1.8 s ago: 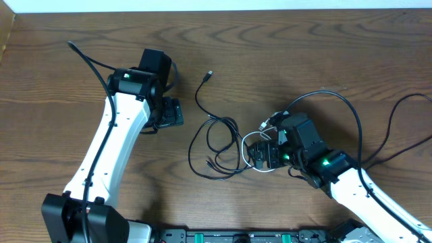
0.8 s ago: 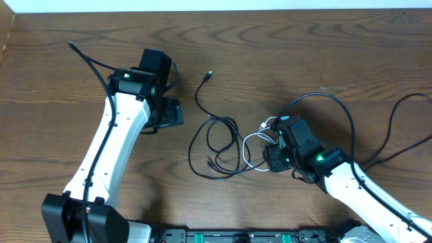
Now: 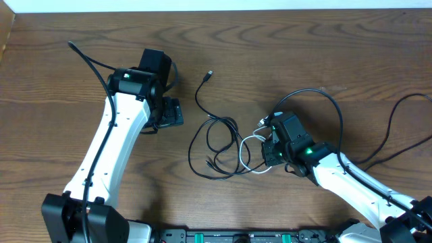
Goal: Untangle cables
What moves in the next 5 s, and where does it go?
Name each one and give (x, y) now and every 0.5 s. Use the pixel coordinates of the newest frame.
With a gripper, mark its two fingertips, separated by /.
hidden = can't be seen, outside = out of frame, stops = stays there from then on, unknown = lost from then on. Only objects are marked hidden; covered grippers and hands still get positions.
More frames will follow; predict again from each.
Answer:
white cable: (262, 144) (266, 142) (276, 138) (312, 123) (359, 105) (405, 82) hidden hidden (429, 100) stops
robot's right gripper: (263, 148)/(267, 147) (258, 141)/(258, 141) (284, 133)/(284, 133) (322, 110)/(322, 110) (373, 87)/(373, 87) outside outside outside outside outside (381, 67)/(405, 81)

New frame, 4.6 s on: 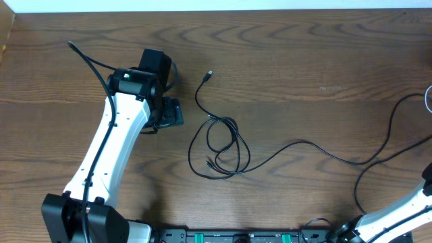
short black cable: (216, 136) (216, 136) (216, 136) (216, 136) (216, 136) (215, 123) (213, 106) (213, 97) (216, 99) (220, 104) (224, 109)
long black cable: (340, 154) (340, 154) (340, 154) (340, 154) (340, 154) (338, 150) (335, 145) (334, 143) (335, 144) (337, 146) (338, 148)
robot's right gripper: outside (361, 72)/(385, 82) (279, 98)/(301, 92) (232, 148)/(248, 131) (218, 137)/(235, 121) (228, 139)/(230, 137) (232, 128)/(232, 128) (228, 84)/(228, 84) (233, 85)/(233, 85) (253, 92)/(253, 92) (236, 104)/(236, 104)

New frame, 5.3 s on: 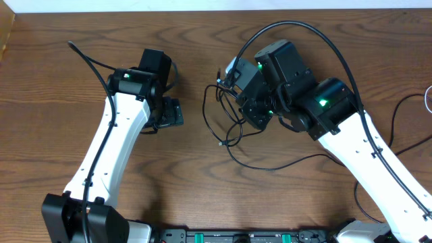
short black cable: (226, 112) (239, 101) (249, 93) (256, 88) (259, 84) (256, 87) (255, 87) (258, 86) (259, 87) (260, 89) (257, 91)
long black cable: (339, 150) (342, 147) (344, 145) (345, 145) (346, 144) (345, 145) (345, 145) (345, 144) (345, 145) (345, 147) (342, 147)
robot's left gripper: (138, 127)/(172, 121) (138, 127)/(172, 121) (153, 126)/(187, 119) (197, 120)/(225, 129) (229, 109)/(253, 129) (228, 102)/(252, 123) (229, 103)/(251, 125) (235, 100)/(252, 117) (239, 105)/(251, 118) (246, 111)/(247, 112) (243, 105)/(244, 106)
robot's right gripper: (239, 101)/(239, 101) (250, 89)/(250, 89) (266, 78)/(266, 78) (269, 73)/(269, 73) (271, 72)/(271, 72) (262, 75)/(262, 75) (264, 73)/(264, 73) (265, 73)/(265, 73) (265, 73)/(265, 73) (265, 74)/(265, 74) (277, 83)/(277, 83)

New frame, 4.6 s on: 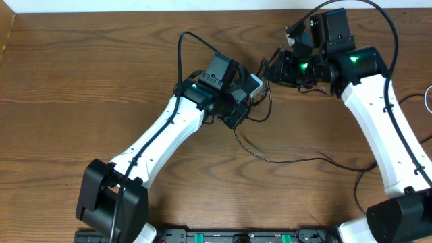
short black cable: (261, 89) (256, 92) (251, 95) (246, 98) (224, 92) (200, 90) (156, 94) (114, 106) (140, 111) (153, 113) (154, 113)
long black cable: (345, 147) (341, 147) (337, 147) (333, 147) (332, 147) (327, 145) (301, 141) (279, 133) (297, 132) (302, 134) (302, 134)
robot's left gripper: (246, 111)/(247, 112) (241, 101)/(242, 101) (232, 91)/(233, 92) (211, 72)/(212, 73) (157, 56)/(158, 57) (126, 54)/(128, 54) (105, 57)/(106, 57) (105, 60)/(106, 59) (150, 62)/(151, 61) (166, 64)/(166, 64) (165, 64)/(166, 63)
robot's right gripper: (266, 75)/(266, 75) (280, 85)/(280, 85) (280, 90)/(280, 90) (288, 103)/(288, 103) (290, 103)/(290, 103) (291, 103)/(292, 103) (276, 100)/(309, 106) (255, 98)/(283, 97) (215, 114)/(235, 96) (191, 121)/(201, 95) (175, 122)/(177, 111)

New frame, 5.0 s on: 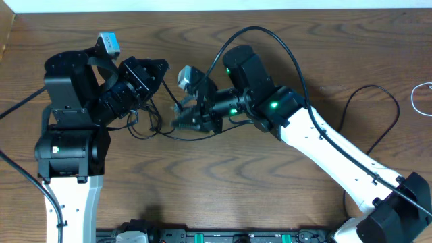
short black cable: (154, 113) (167, 108) (203, 104) (217, 107) (216, 110) stops
long black cable: (302, 134) (302, 133) (319, 133) (327, 132) stops
robot's left gripper: (165, 64)/(166, 63) (151, 74)/(154, 71) (139, 98)/(167, 81) (135, 115)/(167, 105) (144, 121)/(172, 114) (143, 128)/(169, 122) (150, 128)/(175, 123) (153, 124)/(174, 119) (153, 126)/(173, 121) (154, 124)/(170, 121) (160, 126)/(164, 125)
robot's right gripper: (175, 122)/(177, 111) (207, 95)/(207, 95) (261, 87)/(261, 87) (257, 88)/(285, 93) (255, 90)/(287, 94) stops

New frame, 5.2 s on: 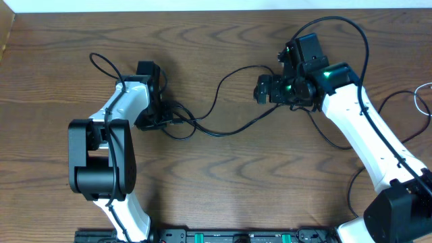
short black cable: (216, 110) (204, 107) (197, 108) (192, 111) (188, 107) (193, 105) (191, 103) (187, 100) (182, 98) (171, 101) (147, 122)
robot's left gripper: (162, 126)/(163, 126) (165, 104)/(166, 104) (167, 103)/(168, 104) (173, 103)/(174, 103) (176, 87)/(177, 87) (184, 83)/(185, 83) (182, 82)/(183, 82) (180, 79)/(181, 78) (175, 77)/(176, 76) (167, 78)/(168, 77) (125, 101)/(126, 100)
robot's right gripper: (255, 93)/(287, 96) (229, 110)/(249, 94) (208, 121)/(222, 97) (201, 129)/(215, 104) (200, 135)/(214, 110) (200, 137)/(214, 109) (207, 134)/(223, 107) (205, 129)/(214, 103) (207, 115)/(209, 110) (210, 112)/(210, 112) (215, 111)/(215, 111)

